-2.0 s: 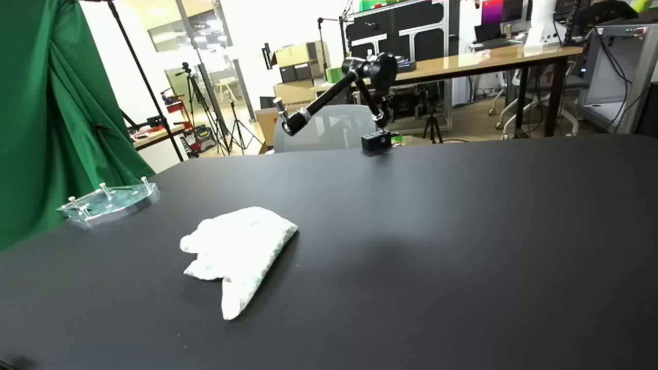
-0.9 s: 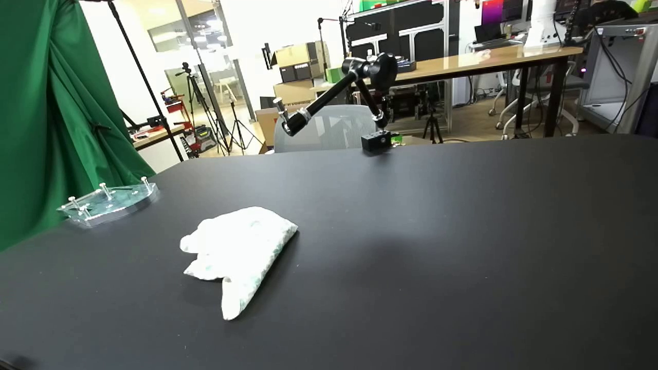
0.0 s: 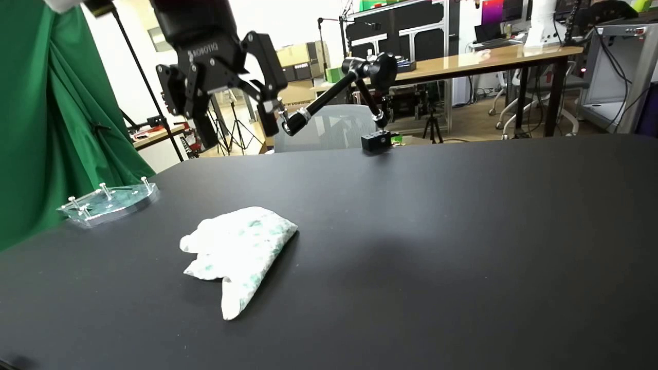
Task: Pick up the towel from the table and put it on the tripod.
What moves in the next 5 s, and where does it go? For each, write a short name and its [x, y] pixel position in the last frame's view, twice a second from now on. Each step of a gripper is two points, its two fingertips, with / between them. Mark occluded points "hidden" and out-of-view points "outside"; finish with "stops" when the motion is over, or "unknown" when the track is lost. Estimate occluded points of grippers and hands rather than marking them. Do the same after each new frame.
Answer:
white towel with green pattern: [241, 251] [241, 251] [241, 251] [241, 251] [241, 251] [241, 251] [242, 251] [241, 243] [237, 225] [254, 182] [272, 157]
gripper: [271, 135]/[215, 145] [255, 204]/[202, 208] [256, 205]/[203, 210] [257, 208]/[206, 212] [242, 221]/[190, 229] [229, 233]/[196, 239] [218, 234]/[213, 235] [220, 227]/[219, 227] [229, 172]/[229, 172] [249, 112]/[248, 112] [271, 72]/[270, 73]

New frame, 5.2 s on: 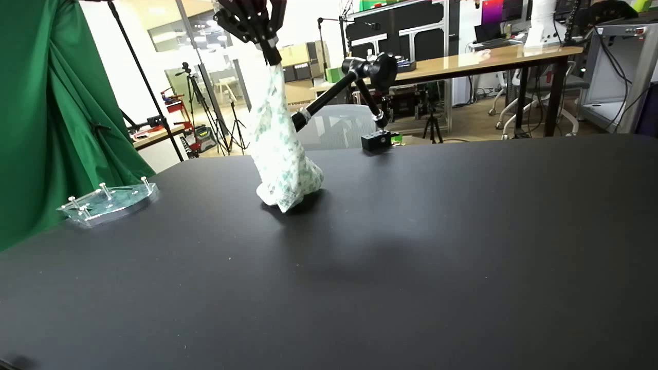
white towel with green pattern: [280, 147] [306, 142] [307, 120] [307, 97] [301, 95] [300, 117] [304, 133] [307, 137] stops
gripper: [278, 64]/[277, 64] [307, 58]/[307, 58] [307, 60]/[307, 60] [277, 10]/[277, 10] [257, 11]/[256, 12] [251, 62]/[251, 62] [254, 98]/[254, 98] [253, 124]/[253, 124] [250, 143]/[250, 143] [251, 156]/[248, 156] [257, 153]/[237, 158]

